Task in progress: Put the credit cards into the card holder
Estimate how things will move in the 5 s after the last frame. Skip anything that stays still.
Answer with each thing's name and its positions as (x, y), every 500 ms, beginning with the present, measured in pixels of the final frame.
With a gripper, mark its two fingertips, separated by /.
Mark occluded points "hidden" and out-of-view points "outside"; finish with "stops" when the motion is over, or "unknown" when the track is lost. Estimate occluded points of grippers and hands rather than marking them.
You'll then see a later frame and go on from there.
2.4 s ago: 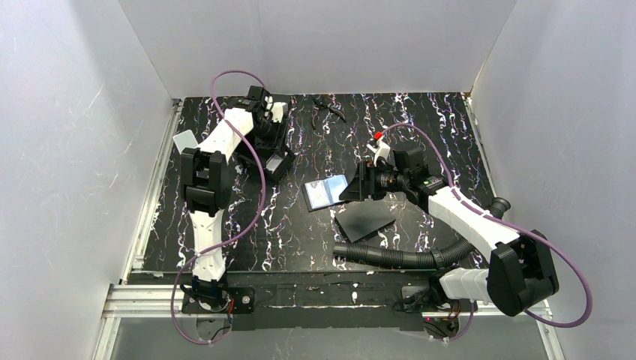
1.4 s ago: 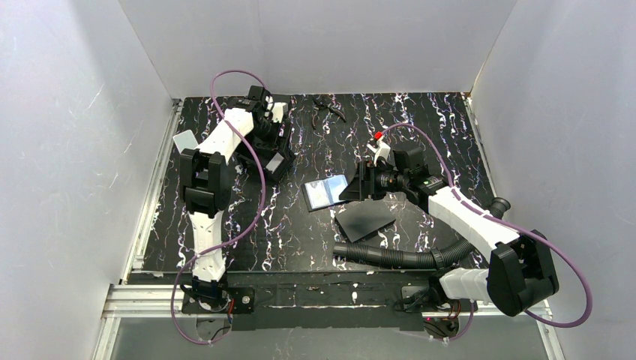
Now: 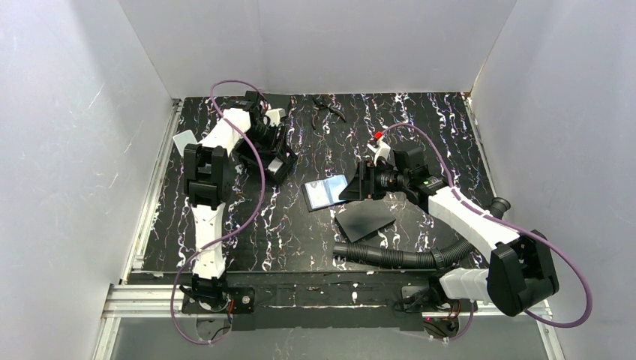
white card with black stripe: (275, 164) (275, 164) (276, 163) (278, 161) (278, 159) (277, 157) (275, 155) (265, 147) (277, 132) (312, 142) (320, 138)
robot's left gripper: (277, 161)/(287, 162) (278, 161)/(285, 161) (279, 159)/(286, 159) (280, 159)/(285, 159) (281, 159)/(284, 160) (279, 159)/(281, 160) (278, 158)/(278, 158) (268, 145)/(268, 145) (270, 120)/(270, 120) (310, 145)/(310, 145) (318, 140)/(318, 140)
robot's right gripper: (339, 196)/(353, 195) (339, 196)/(353, 195) (339, 196)/(353, 195) (339, 196)/(353, 195) (339, 196)/(353, 195) (339, 196)/(352, 195) (339, 196)/(352, 195) (339, 196)/(352, 195) (334, 188)/(346, 188) (331, 155)/(332, 161) (333, 143)/(331, 149)

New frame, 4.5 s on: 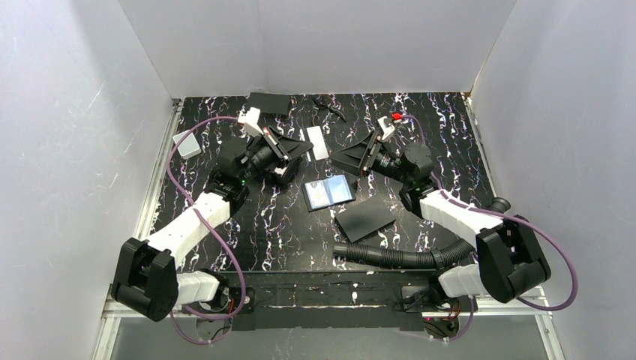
white card with black stripe: (314, 143) (320, 138) (323, 137) (323, 139) (328, 141) (338, 161) (338, 188) (337, 193) (336, 191) (333, 188) (332, 185)
robot's left gripper: (311, 144)/(311, 144) (318, 140)/(318, 140) (319, 137)/(319, 137) (319, 141)/(319, 141) (325, 144)/(325, 144) (314, 184)/(322, 178) (312, 206)/(316, 205) stops
robot's right gripper: (331, 154)/(332, 161) (334, 142)/(331, 149) (338, 140)/(336, 146) (340, 136)/(336, 144) (337, 141)/(337, 143) (347, 160)/(347, 160) (342, 187)/(342, 187) (341, 189)/(341, 189) (341, 189)/(341, 189) (338, 187)/(338, 187) (334, 184)/(334, 184)

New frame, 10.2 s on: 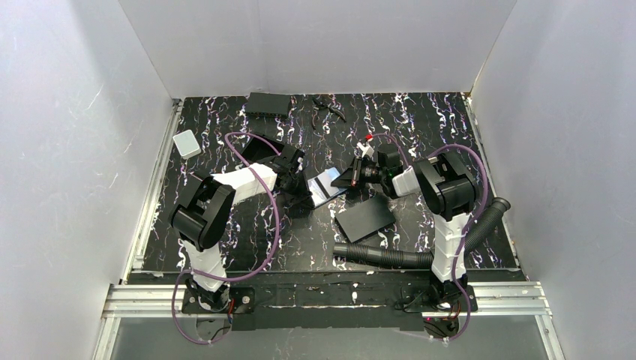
robot's left gripper: (312, 206)/(314, 205) (309, 204)/(314, 203) (307, 200)/(311, 199) (307, 201)/(310, 200) (307, 201)/(310, 200) (304, 204)/(310, 203) (299, 200)/(301, 199) (303, 201)/(305, 200) stops
robot's right gripper: (332, 183)/(332, 183) (332, 180)/(332, 180) (330, 179)/(330, 179) (326, 178)/(326, 178) (326, 179)/(326, 179) (325, 185)/(326, 185) (328, 180)/(335, 181) (330, 181)/(335, 181) (324, 184)/(327, 184) (325, 185)/(328, 185) (319, 189)/(321, 188)

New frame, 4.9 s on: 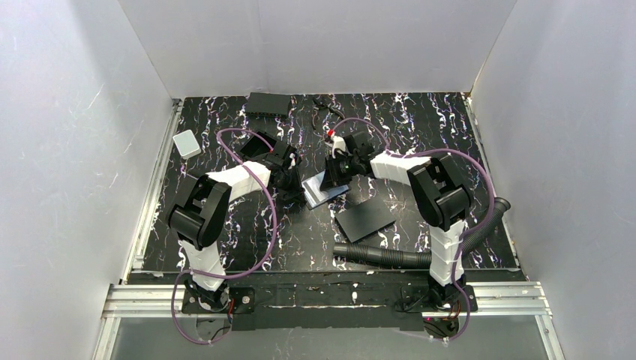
robot's left gripper: (304, 200)/(306, 200) (304, 200)/(305, 200) (304, 200)/(305, 200) (302, 198)/(311, 196) (261, 150)/(286, 147) (272, 160)/(290, 155) (321, 189)/(329, 188) (313, 170)/(332, 169) (272, 153)/(295, 155) (274, 156)/(296, 159) (277, 160)/(298, 161)
robot's right gripper: (320, 189)/(322, 188) (317, 189)/(319, 189) (314, 190)/(319, 189) (326, 182)/(338, 180) (329, 184)/(334, 184) (330, 187)/(333, 187) (338, 182)/(340, 181) (337, 173)/(347, 171) (338, 177)/(348, 174) (340, 182)/(350, 180) (341, 182)/(350, 180)

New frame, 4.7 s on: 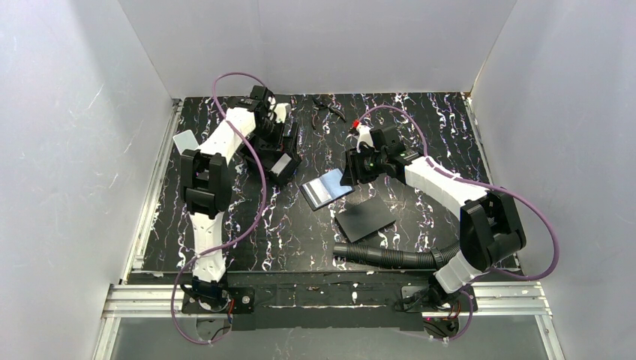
robot's left gripper: (275, 157)/(296, 159) (278, 160)/(298, 161) (281, 160)/(300, 161) (284, 160)/(295, 161) (286, 160)/(291, 160) (286, 160)/(288, 160) (284, 161)/(288, 161) (280, 160)/(295, 161) (283, 166)/(296, 166) (285, 165)/(294, 164) (287, 164)/(294, 163)

